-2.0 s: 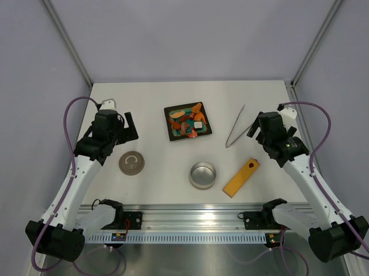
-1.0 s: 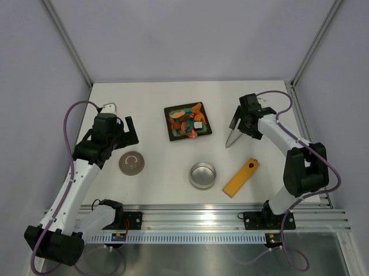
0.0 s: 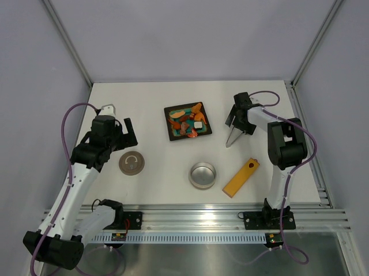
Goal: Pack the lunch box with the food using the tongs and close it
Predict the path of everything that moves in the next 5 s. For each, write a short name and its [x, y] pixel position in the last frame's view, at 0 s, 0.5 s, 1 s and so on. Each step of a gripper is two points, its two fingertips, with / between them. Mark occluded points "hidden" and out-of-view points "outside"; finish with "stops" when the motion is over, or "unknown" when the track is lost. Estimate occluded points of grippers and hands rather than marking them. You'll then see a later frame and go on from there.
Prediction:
metal tongs: [239, 127] [239, 128] [235, 118] [228, 128] [225, 132] [223, 129] [209, 124] [201, 121] stops
robot's right gripper: [231, 126]/[246, 133] [236, 130]/[240, 132] [230, 109]/[234, 110] [224, 131]/[229, 132] [221, 134]/[228, 134] [219, 131]/[227, 131] [203, 126]/[210, 126] [196, 121]/[203, 121] [196, 123]/[203, 123] stops

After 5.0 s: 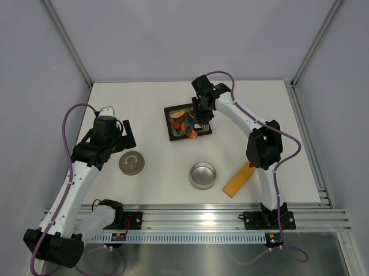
metal tongs: [198, 121] [209, 125] [222, 158] [226, 170] [224, 172] [215, 150] [198, 137] [193, 134] [194, 132] stops
small orange sausage piece: [191, 114] [196, 113] [203, 149] [205, 169] [203, 182] stops
brown meat piece: [184, 128] [184, 128] [184, 128] [184, 128] [184, 128] [184, 128] [184, 128] [184, 128] [186, 124] [186, 122] [186, 121]
robot's right gripper: [196, 123]/[201, 122] [207, 127]/[212, 127] [220, 161]/[224, 160] [223, 175]/[228, 174] [221, 175]/[226, 174] [211, 152]/[215, 151] [192, 136]/[200, 135] [189, 137]/[198, 135] [192, 138]/[200, 137] stops

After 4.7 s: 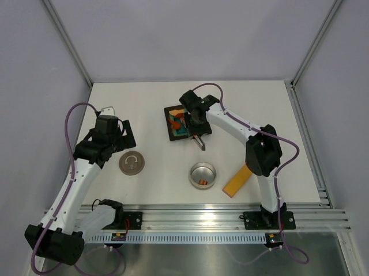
metal tongs: [194, 133] [194, 128] [195, 126] [195, 126] [194, 128] [194, 129] [194, 130] [194, 131] [195, 129] [208, 127] [225, 125]
brown meat piece: [185, 121] [188, 121] [189, 121] [189, 121] [189, 120] [189, 117] [190, 114] stops
robot's left gripper: [110, 146]/[131, 140] [110, 146]/[131, 140] [111, 146]/[133, 141] [123, 144]/[143, 139] stops
robot's right gripper: [192, 138]/[199, 137] [192, 134]/[198, 133] [193, 127]/[198, 126] [191, 129]/[200, 128] [188, 131]/[198, 130] [187, 130]/[198, 129] [189, 127]/[199, 126] [193, 131]/[197, 131] [193, 125]/[196, 125] [196, 125]/[200, 124] [233, 125]/[237, 125]

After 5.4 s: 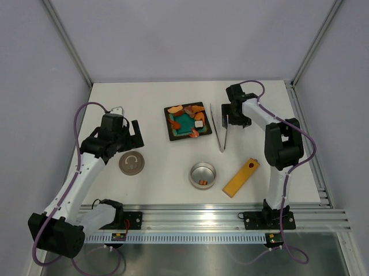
metal tongs: [220, 128] [219, 127] [219, 127] [223, 126] [224, 125] [224, 124] [224, 123] [223, 122] [225, 125] [228, 130] [230, 134]
robot's right gripper: [227, 128]/[243, 127] [224, 131]/[242, 133] [213, 137]/[230, 137] [221, 137]/[238, 137] [217, 130]/[233, 131] [218, 127]/[232, 129] [221, 126]/[229, 128] [219, 127]/[231, 129] [224, 131]/[227, 131] [226, 137]/[231, 137] [227, 139]/[234, 139]

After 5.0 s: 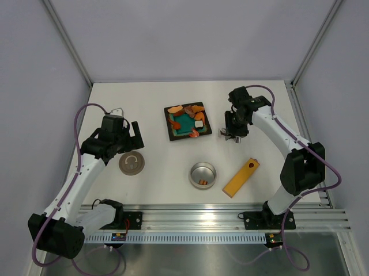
metal tongs: [230, 135] [222, 123] [205, 112] [201, 115] [200, 117] [199, 117] [199, 119] [202, 119] [214, 131] [229, 156] [232, 173]
brown meat piece: [189, 111] [189, 111] [189, 111] [189, 111] [189, 111] [189, 111] [189, 111] [190, 108] [196, 118] [203, 143] [205, 163]
robot's right gripper: [227, 139]/[234, 139] [224, 123]/[232, 123] [201, 117]/[209, 117] [199, 118]/[207, 118] [199, 120]/[207, 119] [198, 121]/[205, 120] [198, 124]/[203, 123] [200, 125]/[204, 125] [210, 127]/[214, 127] [228, 160]/[232, 159] [232, 176]/[236, 176]

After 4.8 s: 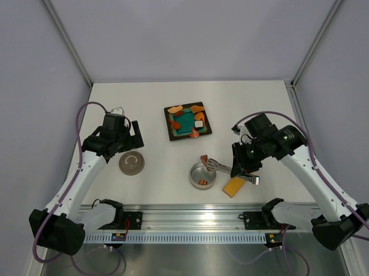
metal tongs: [232, 171] [232, 176] [230, 176] [235, 165] [237, 163] [233, 165] [231, 167] [238, 134] [243, 119] [245, 125] [246, 125]
brown meat piece: [206, 161] [205, 167] [205, 170] [206, 171] [206, 171] [206, 172] [204, 174] stops
robot's left gripper: [121, 147]/[142, 142] [121, 147]/[142, 142] [121, 147]/[142, 142] [121, 147]/[142, 142] [122, 148]/[142, 142] [122, 148]/[142, 143] [122, 148]/[142, 143] [122, 147]/[142, 142] [121, 147]/[141, 142] [120, 150]/[140, 145] [122, 160]/[138, 157]
robot's right gripper: [232, 176]/[236, 175] [231, 180]/[235, 180] [229, 181]/[237, 180] [234, 168]/[238, 168] [236, 166]/[240, 165] [231, 168]/[234, 167] [229, 172]/[232, 171] [235, 139]/[239, 139] [244, 122]/[247, 123] [236, 119]/[251, 122] [235, 111]/[251, 116]

